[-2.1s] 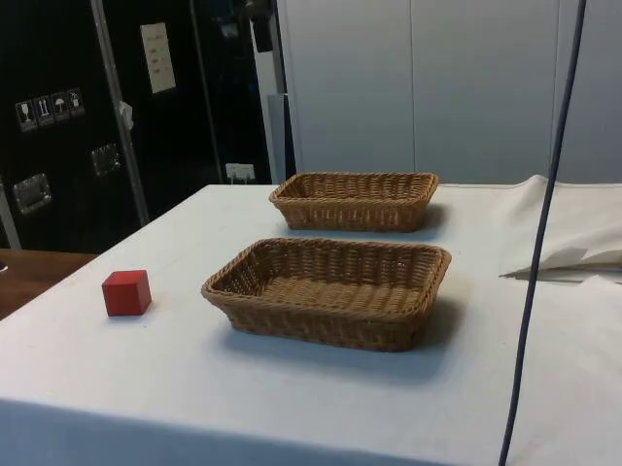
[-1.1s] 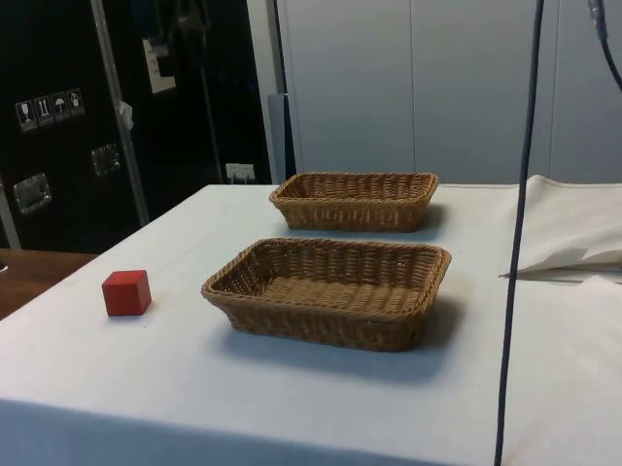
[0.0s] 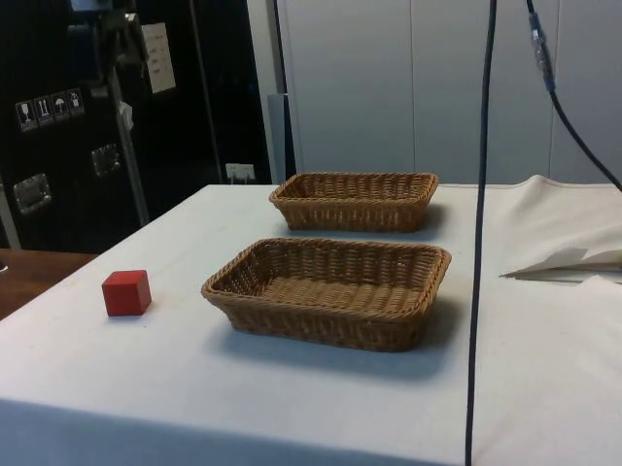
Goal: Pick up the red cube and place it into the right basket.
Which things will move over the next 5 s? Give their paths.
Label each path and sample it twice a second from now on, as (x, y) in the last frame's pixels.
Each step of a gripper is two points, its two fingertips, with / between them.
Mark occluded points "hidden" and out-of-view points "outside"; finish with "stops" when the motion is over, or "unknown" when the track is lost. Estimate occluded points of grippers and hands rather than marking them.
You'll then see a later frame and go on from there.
red cube: (126, 293) (126, 293) (126, 293) (126, 293) (126, 293) (126, 293) (126, 293) (126, 293) (126, 294) (127, 293) (132, 278)
black two-finger gripper: (101, 113)/(135, 98) (99, 146)/(127, 128) (96, 180)/(118, 157) (94, 211)/(114, 185) (92, 240)/(112, 212) (100, 262)/(117, 234) (103, 282)/(122, 253) (105, 301)/(125, 272) (111, 307)/(129, 279) (115, 304)/(128, 281) (120, 288)/(133, 266)

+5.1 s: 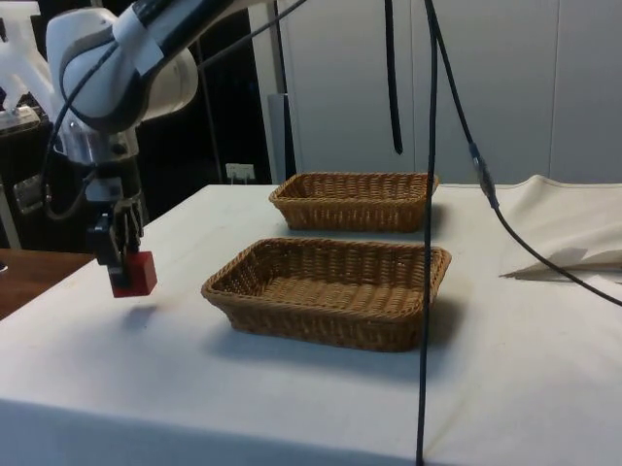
red cube: (133, 275) (139, 244) (142, 212) (139, 201) (148, 194) (166, 196) (193, 207) (226, 227) (261, 239) (279, 251) (284, 264)
black two-finger gripper: (121, 284)/(134, 263) (126, 253)/(140, 232) (129, 219)/(143, 200) (125, 209)/(140, 189) (135, 202)/(149, 184) (154, 206)/(167, 186) (182, 217)/(193, 196) (216, 237)/(226, 215) (254, 250)/(261, 228) (272, 259)/(279, 235) (274, 267)/(283, 241)

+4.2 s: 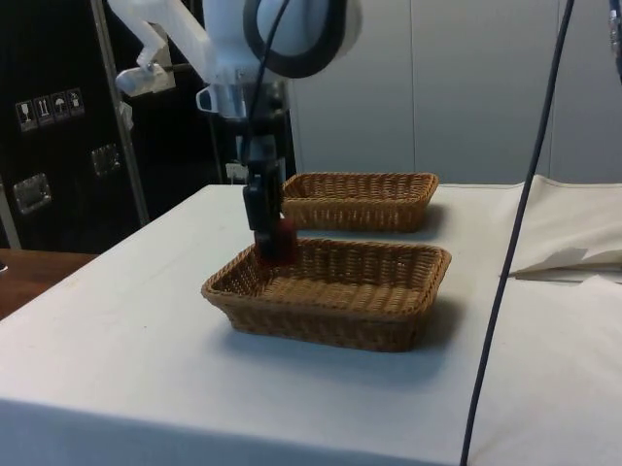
red cube: (276, 243) (281, 256) (286, 269) (292, 282) stops
black two-finger gripper: (270, 254)/(276, 231) (272, 262)/(280, 238) (275, 271)/(284, 244) (277, 279)/(289, 250) (268, 242)/(284, 217) (259, 210)/(281, 190) (249, 187)/(277, 170) (250, 183)/(280, 164) (259, 186)/(293, 167) (263, 172)/(299, 153) (272, 142)/(307, 126)

